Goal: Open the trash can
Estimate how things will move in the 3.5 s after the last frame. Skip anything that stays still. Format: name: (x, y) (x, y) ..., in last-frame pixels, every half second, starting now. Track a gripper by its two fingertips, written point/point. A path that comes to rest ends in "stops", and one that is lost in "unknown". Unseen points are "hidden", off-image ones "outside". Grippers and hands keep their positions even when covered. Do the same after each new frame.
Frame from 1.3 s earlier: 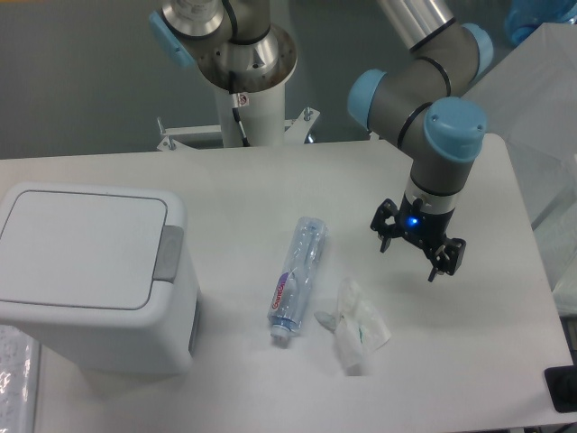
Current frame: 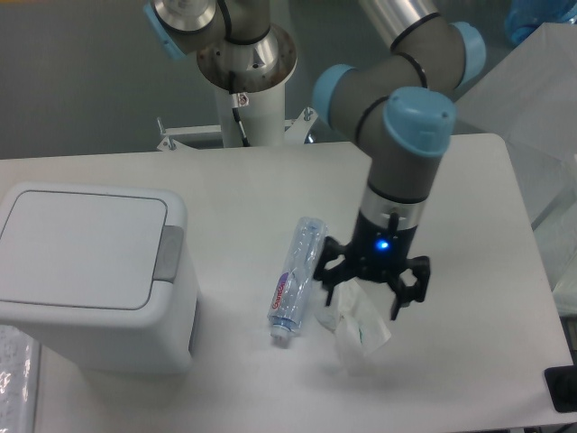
white trash can lid: (80, 248) (80, 248) (80, 248) (57, 237) (33, 226) (9, 215) (9, 222) (9, 226)
gripper: (390, 316)/(329, 303) (323, 324)/(255, 313) (258, 290)/(189, 273) (242, 266)/(175, 248) (244, 276)/(179, 259) (246, 278)/(180, 261) (291, 283)/(220, 269) (367, 297)/(310, 273)

